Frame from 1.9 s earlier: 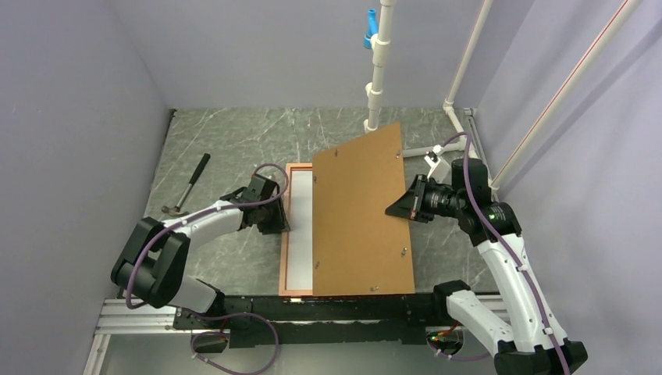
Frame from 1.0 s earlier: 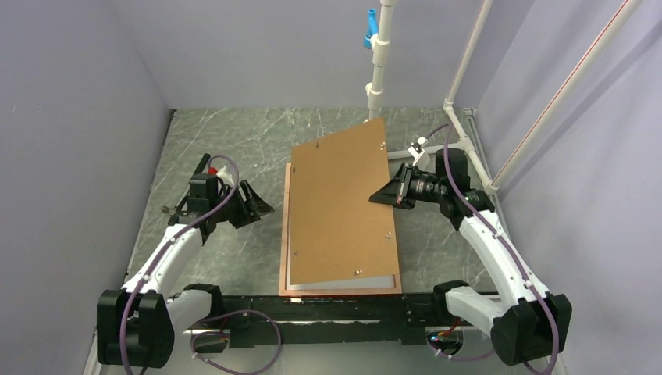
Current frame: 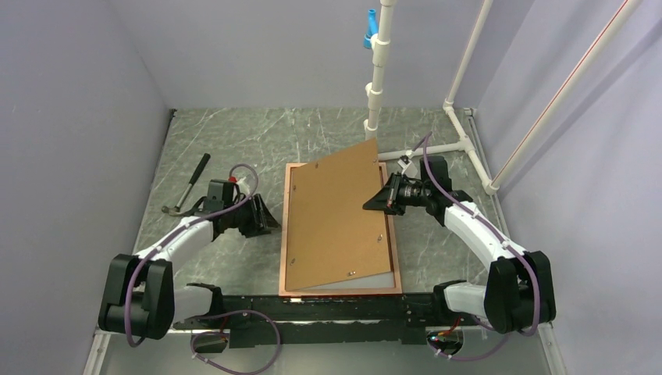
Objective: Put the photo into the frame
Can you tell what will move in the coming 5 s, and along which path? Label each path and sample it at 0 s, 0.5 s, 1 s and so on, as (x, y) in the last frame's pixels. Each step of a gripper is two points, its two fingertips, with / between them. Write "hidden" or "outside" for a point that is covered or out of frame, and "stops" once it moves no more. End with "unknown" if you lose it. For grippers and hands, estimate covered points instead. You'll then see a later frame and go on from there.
robot's right gripper: (364, 206)/(364, 206) (363, 208)/(363, 208) (363, 210)/(363, 210) (362, 207)/(363, 207) (362, 200)/(362, 200) (363, 206)/(363, 206) (362, 209)/(362, 209) (362, 210)/(362, 210) (362, 211)/(362, 212) (359, 215)/(363, 218) (350, 221)/(368, 227)

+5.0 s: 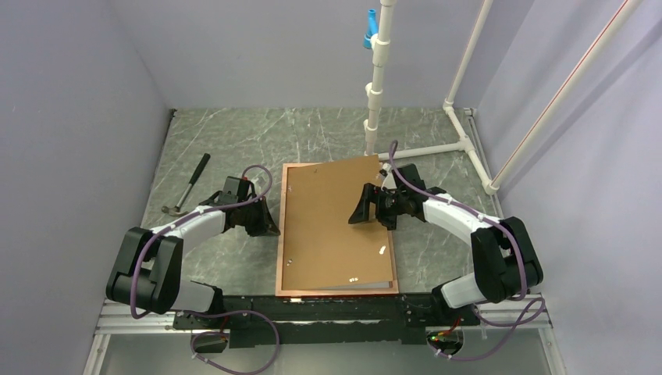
robot's left gripper: (279, 232)/(279, 232) (279, 232)/(279, 232) (279, 232)/(279, 232) (278, 232)/(279, 232) (267, 230)/(282, 226) (277, 240)/(292, 236) (277, 233)/(297, 227) (270, 246)/(293, 245) (273, 252)/(291, 254) (273, 256)/(286, 259) (276, 256)/(278, 256)
robot's right gripper: (349, 221)/(368, 228) (350, 226)/(374, 231) (356, 225)/(382, 229) (361, 219)/(388, 222) (367, 221)/(394, 226) (367, 234)/(392, 240) stops

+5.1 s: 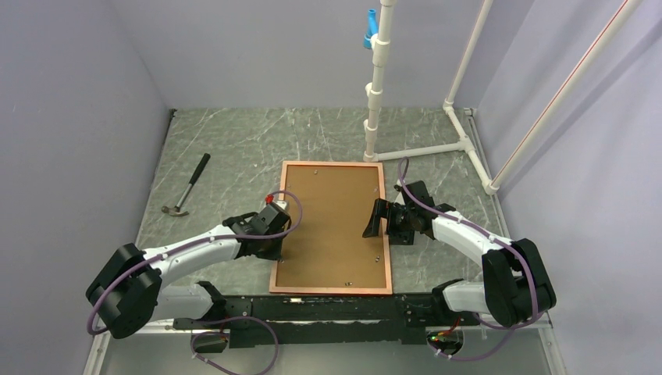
robot's left gripper: (276, 255)/(278, 255) (271, 253)/(282, 255) (271, 249)/(292, 251) (265, 253)/(285, 251) (265, 251)/(285, 249) (262, 250)/(283, 246) (261, 238)/(283, 231) (273, 238)/(291, 233) (272, 255)/(292, 251) (264, 228)/(289, 222) (272, 196)/(292, 192)
robot's right gripper: (364, 235)/(388, 241) (364, 235)/(388, 242) (370, 245)/(396, 250) (368, 254)/(391, 257) (377, 257)/(383, 258) (375, 256)/(385, 257) (364, 236)/(391, 241) (358, 228)/(383, 233) (363, 237)/(388, 243) (363, 223)/(389, 230) (361, 221)/(387, 228)

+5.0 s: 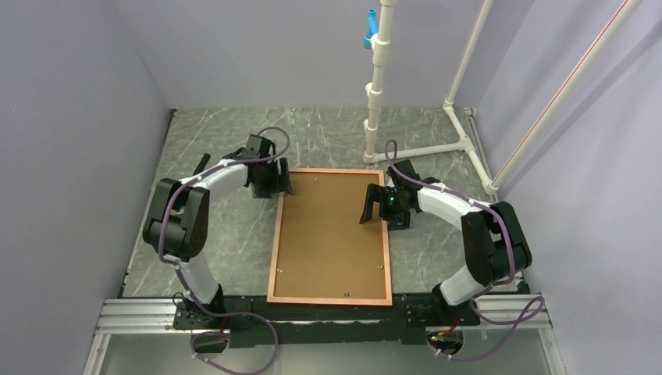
robot's left gripper: (272, 196)/(292, 192) (273, 192)/(290, 190) (284, 190)/(285, 189) (282, 192)/(283, 192) (269, 184)/(292, 181) (270, 196)/(292, 192) (269, 199)/(292, 195) stops
robot's right gripper: (361, 221)/(387, 228) (361, 221)/(386, 228) (361, 221)/(386, 228) (361, 218)/(386, 224) (362, 203)/(387, 209) (370, 201)/(388, 204) (378, 201)/(379, 201) (371, 201)/(388, 205) (366, 203)/(384, 206) (371, 202)/(377, 203) (359, 203)/(383, 206)

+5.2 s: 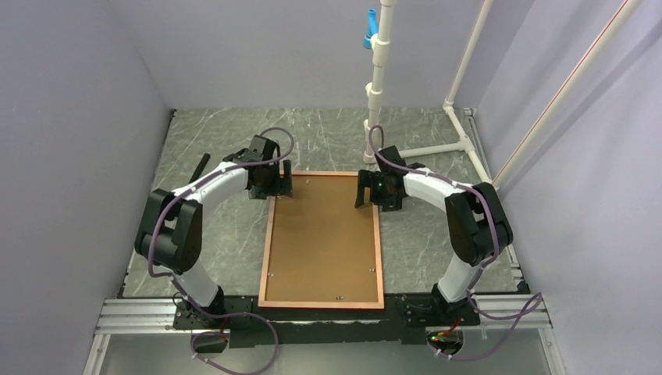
robot's left gripper: (267, 198)/(291, 195) (275, 171)/(301, 176) (291, 169)/(313, 179) (297, 170)/(314, 180) (305, 173)/(306, 173) (289, 170)/(310, 179) (295, 170)/(312, 181) (298, 171)/(306, 176) (297, 167)/(307, 175) (260, 154)/(285, 159) (258, 217)/(279, 215)
robot's right gripper: (357, 205)/(382, 209) (355, 206)/(380, 211) (353, 206)/(377, 211) (353, 206)/(377, 211) (353, 206)/(377, 211) (353, 206)/(377, 211) (353, 206)/(377, 211) (353, 206)/(377, 211) (354, 206)/(378, 211) (352, 211)/(378, 210) (318, 186)/(340, 177)

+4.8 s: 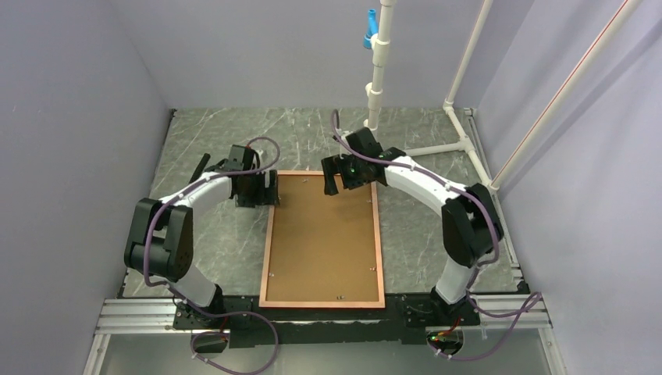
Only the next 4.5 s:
robot's left gripper: (256, 206)/(279, 204) (268, 222)/(274, 221) (270, 222)/(275, 221) (270, 222)/(275, 221) (271, 222)/(275, 221) (271, 222)/(275, 221) (264, 225)/(283, 224) (261, 239)/(281, 235) (264, 247)/(276, 243) (272, 243)/(277, 242)
robot's right gripper: (326, 192)/(350, 184) (310, 185)/(328, 171) (300, 178)/(313, 159) (305, 184)/(311, 172) (306, 178)/(309, 172) (303, 182)/(318, 165) (307, 183)/(326, 169) (312, 209)/(334, 197) (316, 275)/(336, 256) (322, 304)/(335, 282)

